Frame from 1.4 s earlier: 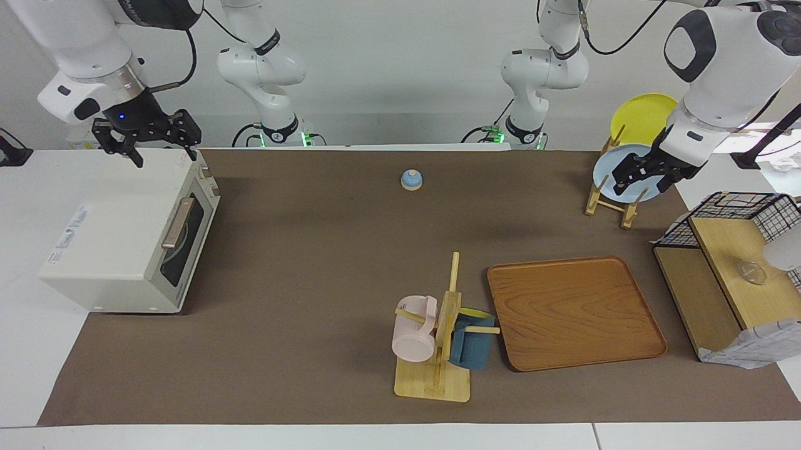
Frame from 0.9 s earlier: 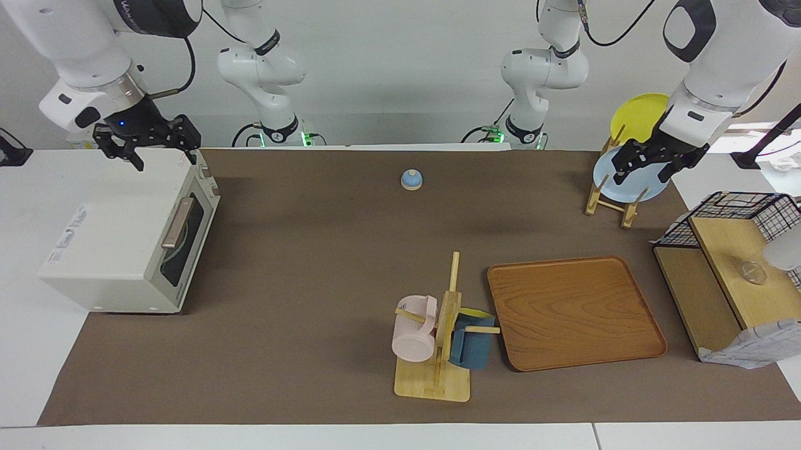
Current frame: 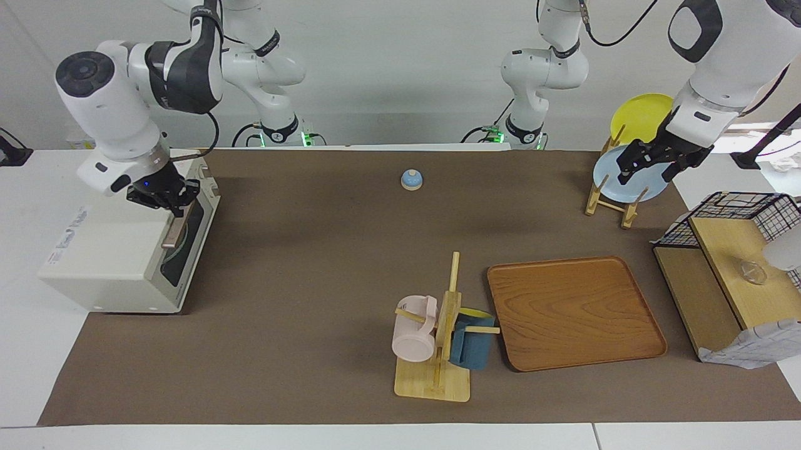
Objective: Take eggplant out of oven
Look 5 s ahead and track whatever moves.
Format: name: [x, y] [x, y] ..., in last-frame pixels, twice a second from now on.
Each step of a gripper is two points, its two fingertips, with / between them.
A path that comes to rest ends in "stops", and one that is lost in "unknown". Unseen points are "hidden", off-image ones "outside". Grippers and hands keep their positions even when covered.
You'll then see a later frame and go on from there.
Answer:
toaster oven door: [184, 238] [184, 238] [203, 244] [219, 254] [227, 259] stops
pale green plate: hidden hidden [166, 239] [180, 240] [188, 241] [187, 242] [180, 251] [255, 248] [382, 243] [414, 248] [414, 248]
dark eggplant: hidden hidden hidden hidden [190, 241] [190, 242] [186, 250] [258, 246] [380, 244] [412, 248] [412, 248]
robot's left gripper: [625, 180]/[667, 176] [625, 180]/[667, 176] [624, 180]/[667, 176] [624, 180]/[667, 176] [624, 180]/[667, 176] [624, 180]/[667, 176] [624, 180]/[667, 176] [628, 180]/[670, 176] [646, 178]/[686, 171] [611, 193]/[648, 186] [459, 237]/[491, 230]
robot's right gripper: [178, 214]/[180, 213] [180, 227]/[181, 227] [226, 241]/[227, 241] [264, 274]/[264, 274] [250, 250]/[267, 249] [209, 240]/[230, 240] [212, 245]/[217, 245] [293, 237]/[295, 237] [425, 245]/[426, 245] [435, 252]/[450, 254] [300, 262]/[302, 262]

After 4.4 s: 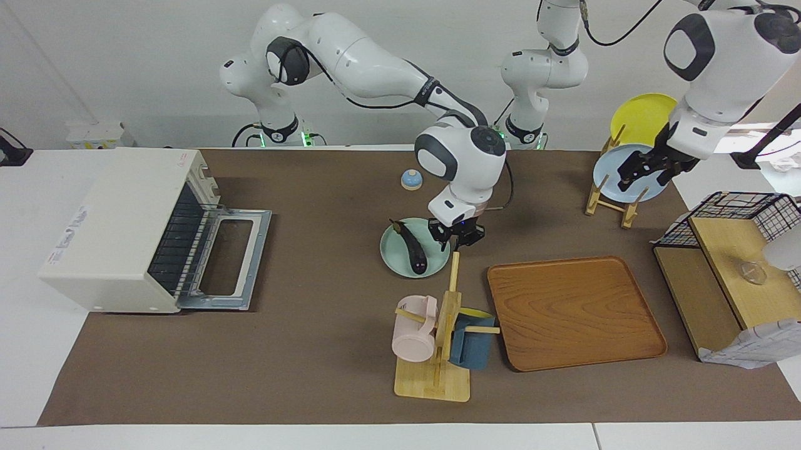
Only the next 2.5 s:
toaster oven door: [227, 259] [227, 259] [227, 259] [216, 252] [191, 239] [184, 238]
dark eggplant: [412, 248] [412, 248] [412, 248] [452, 259] [542, 289] [564, 300]
robot's left gripper: [625, 186]/[662, 179] [485, 233]/[519, 226] [398, 255]/[426, 249] [430, 268]/[444, 264] [561, 301]/[577, 300] [573, 296]/[609, 292]
robot's right gripper: [442, 251]/[452, 252] [314, 261]/[319, 261] [262, 267]/[262, 267] [257, 260]/[258, 260] [175, 223]/[177, 222] [151, 175]/[191, 168]

